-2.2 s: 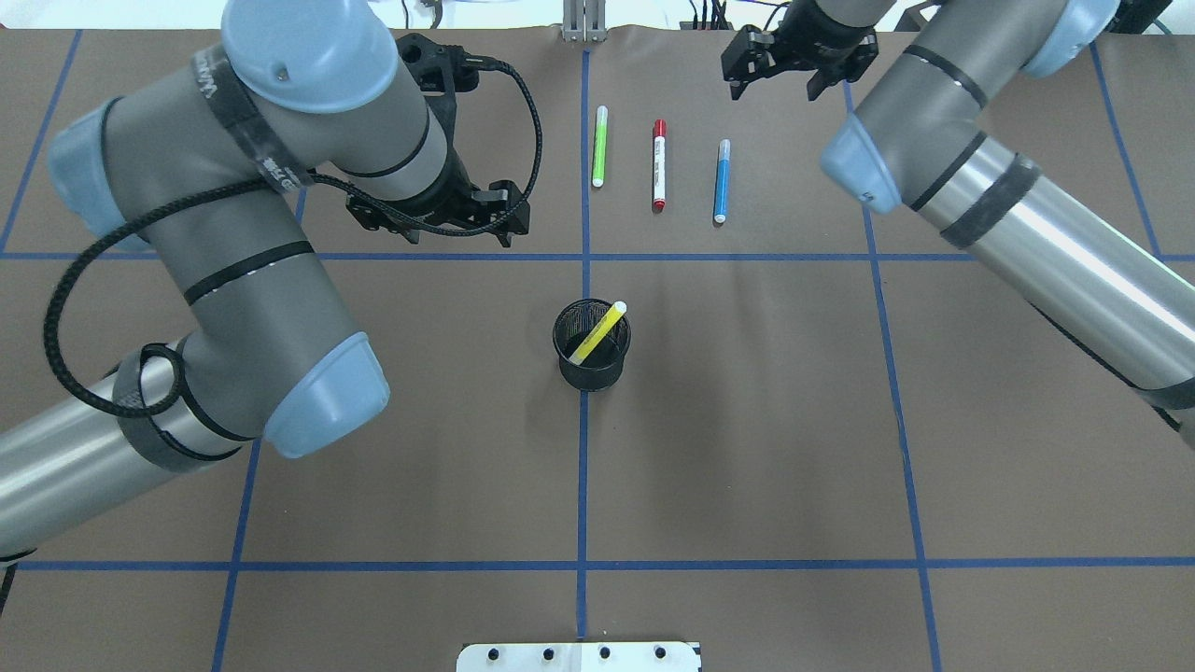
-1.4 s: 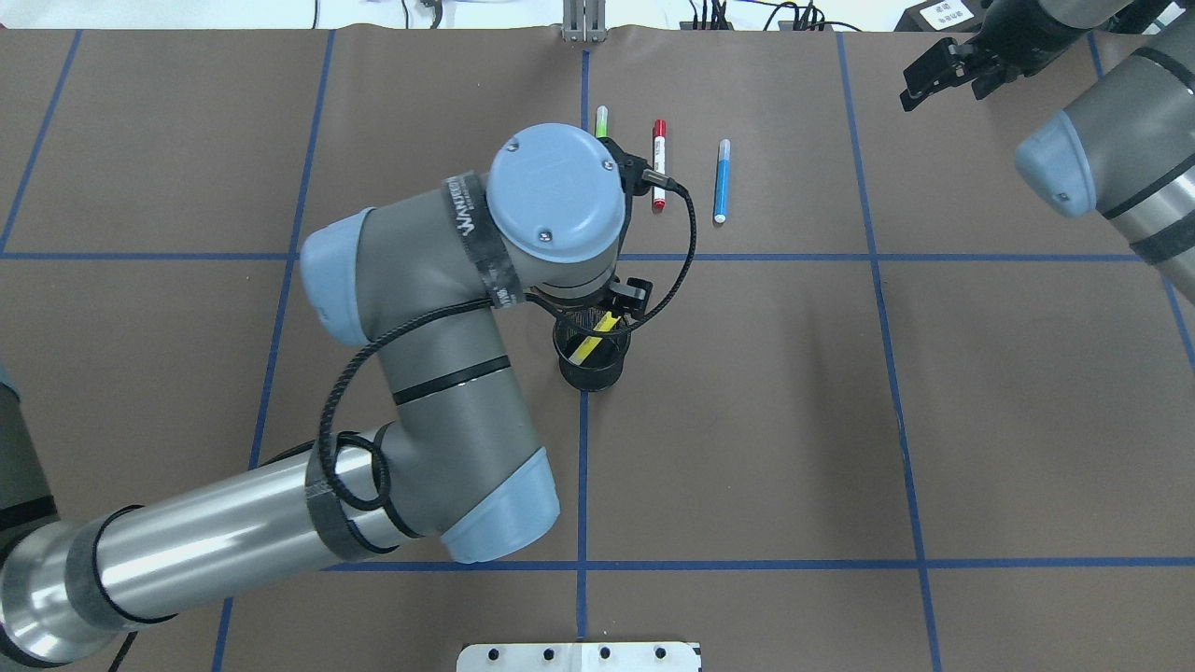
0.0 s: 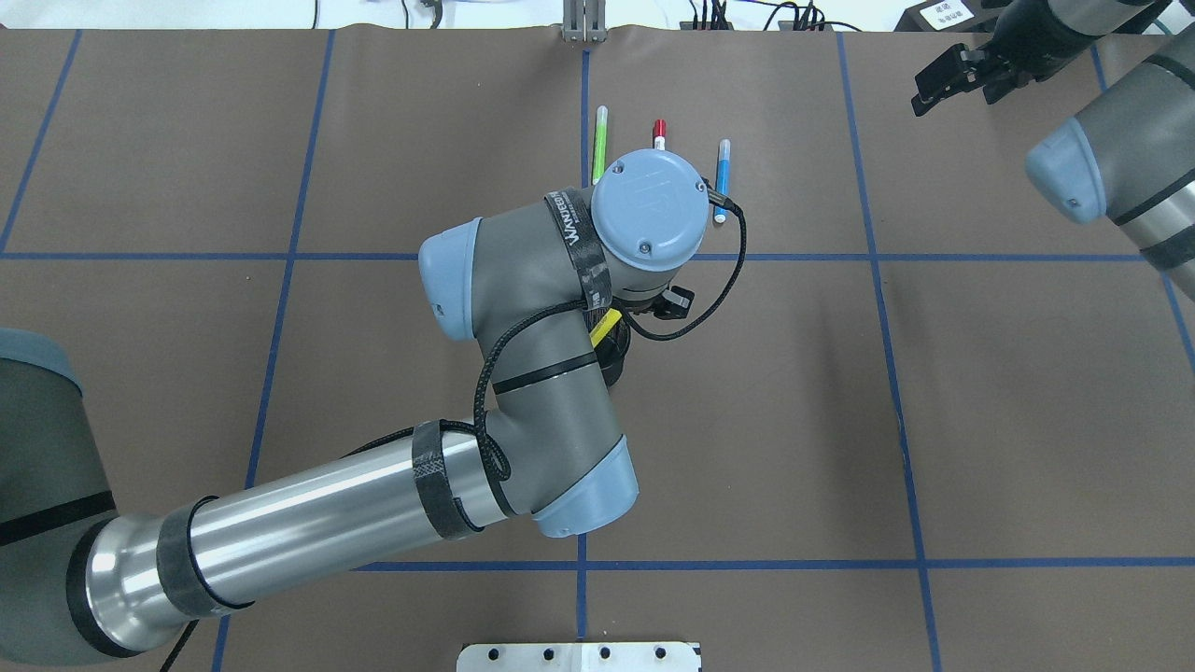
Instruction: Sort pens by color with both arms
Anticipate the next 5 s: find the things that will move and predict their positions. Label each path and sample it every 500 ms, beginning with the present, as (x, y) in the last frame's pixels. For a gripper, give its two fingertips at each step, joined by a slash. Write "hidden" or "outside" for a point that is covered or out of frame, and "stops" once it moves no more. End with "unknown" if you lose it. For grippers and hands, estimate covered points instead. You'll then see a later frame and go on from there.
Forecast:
yellow highlighter pen: (597, 332) (597, 332) (597, 332) (604, 330) (616, 324) (629, 319) (639, 281) (656, 218) (648, 170) hidden hidden
robot's left gripper: (601, 290)/(638, 305) (601, 298)/(633, 311) (608, 310)/(635, 322) (615, 316)/(633, 323) (627, 311)/(642, 317) (642, 286)/(658, 292) (641, 244)/(658, 251) (659, 173)/(676, 179) (626, 117)/(644, 120) (573, 75)/(589, 76) (500, 44)/(514, 44)
robot's right gripper: (917, 110)/(983, 98) (919, 110)/(985, 99) (920, 112)/(986, 101) (920, 112)/(987, 100) (920, 111)/(986, 100) (919, 112)/(986, 101) (920, 111)/(987, 100) (945, 116)/(1014, 107) (963, 119)/(1033, 112) stops

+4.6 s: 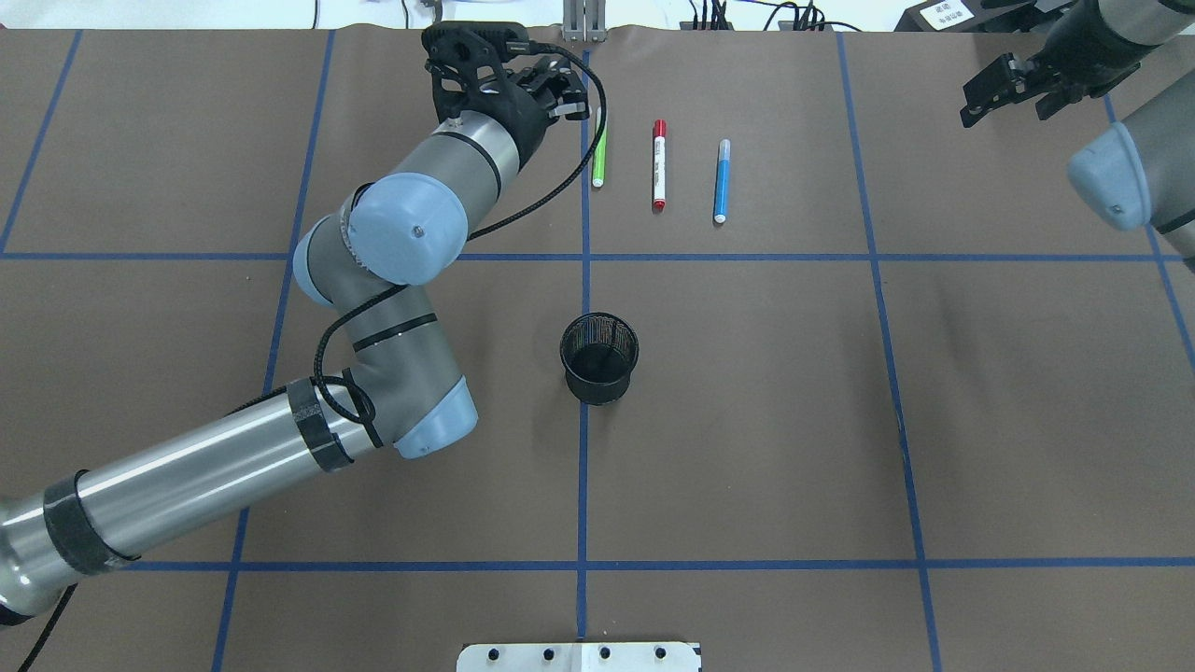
yellow highlighter pen: hidden hidden hidden (543, 122) (548, 172) (558, 215) stops
robot's left gripper: (551, 63)/(567, 64) (497, 45)/(511, 45) (518, 48)/(532, 47) (532, 83)/(549, 83) (534, 91)/(558, 90) (537, 77)/(597, 79) (479, 88)/(554, 105) (329, 78)/(412, 114) (102, 65)/(184, 111) outside outside
robot's right gripper: (966, 121)/(1036, 114) (965, 121)/(1035, 114) (965, 121)/(1035, 114) (964, 121)/(1035, 114) (964, 121)/(1034, 114) (963, 119)/(1033, 112) (967, 122)/(1037, 115) (1016, 139)/(1086, 130) (1172, 189)/outside outside outside

